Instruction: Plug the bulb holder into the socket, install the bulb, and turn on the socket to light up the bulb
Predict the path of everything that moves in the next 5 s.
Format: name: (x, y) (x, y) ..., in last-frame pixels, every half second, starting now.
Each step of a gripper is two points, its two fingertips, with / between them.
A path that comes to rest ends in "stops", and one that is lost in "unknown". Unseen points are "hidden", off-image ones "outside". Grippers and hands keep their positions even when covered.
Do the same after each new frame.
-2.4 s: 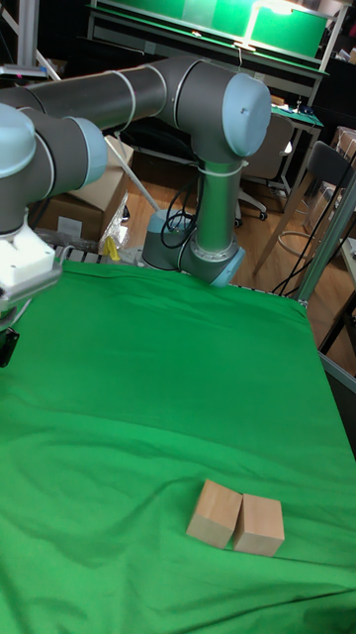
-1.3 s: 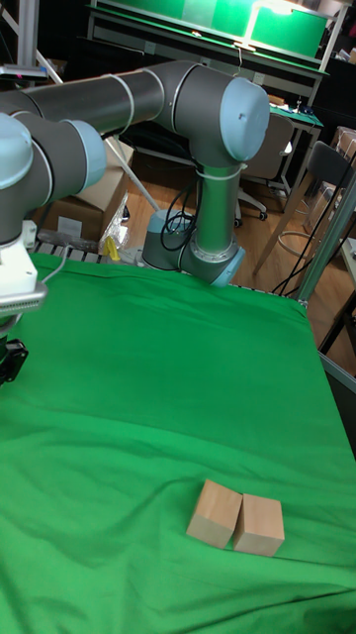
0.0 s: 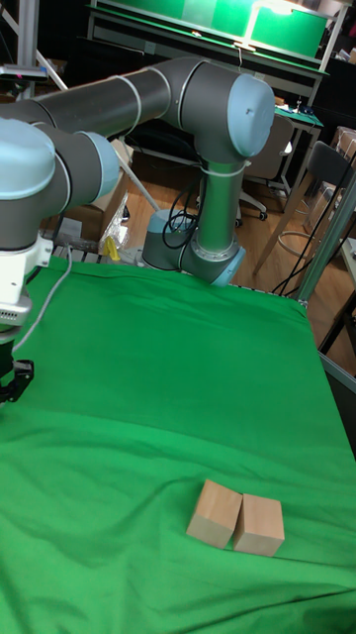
black two-finger gripper: outside (1, 411)/(0, 407) (5, 399)/(0, 399) (9, 387)/(0, 391) (13, 376)/(0, 383) (2, 374)/(0, 382) (2, 378)/(0, 384) (1, 381)/(0, 386) (1, 384)/(0, 387) (1, 388)/(0, 389) (1, 391)/(0, 391)

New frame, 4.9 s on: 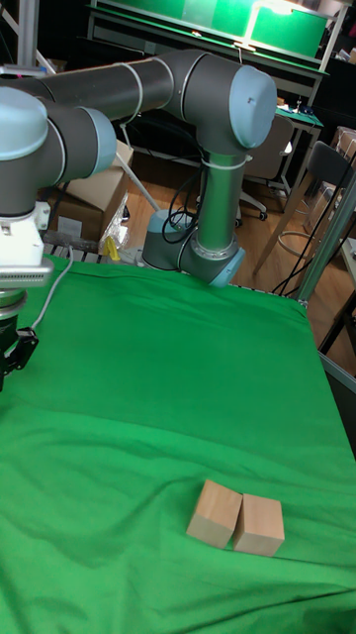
white light bulb: hidden hidden (1, 389) (1, 390) (1, 391) (1, 393) (1, 395) stops
black two-finger gripper: (1, 391)/(0, 391) outside outside outside outside (6, 382)/(0, 390) (4, 387)/(0, 393) (3, 392)/(0, 397) (2, 397)/(0, 400) (1, 401)/(0, 401) (0, 406)/(0, 403)

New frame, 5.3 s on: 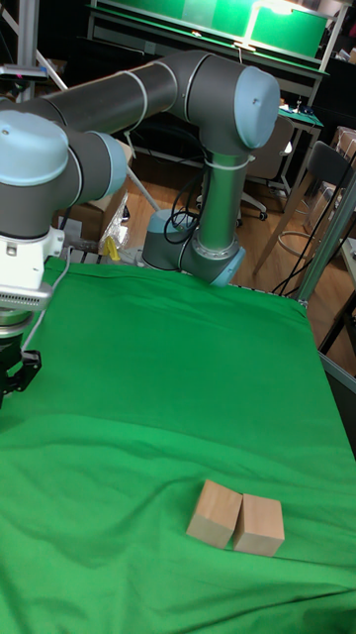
black two-finger gripper: (0, 408)/(0, 404) (0, 410)/(0, 404) (3, 405)/(0, 401) (8, 396)/(0, 397) (8, 392)/(0, 396) (4, 393)/(0, 396) (0, 393)/(0, 397) (0, 399)/(0, 401) outside outside outside

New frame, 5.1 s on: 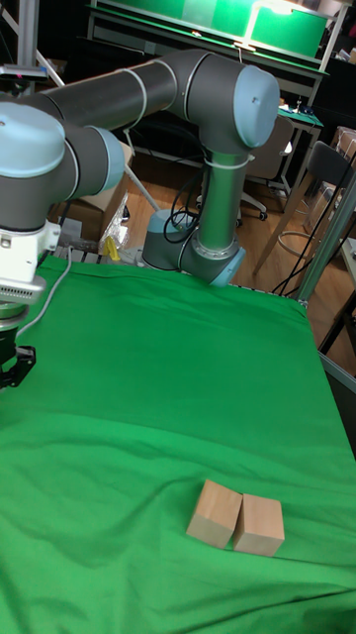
black two-finger gripper: outside outside (0, 405)/(0, 401) (4, 399)/(0, 397) (10, 389)/(0, 391) (3, 390)/(0, 394) outside outside outside outside outside

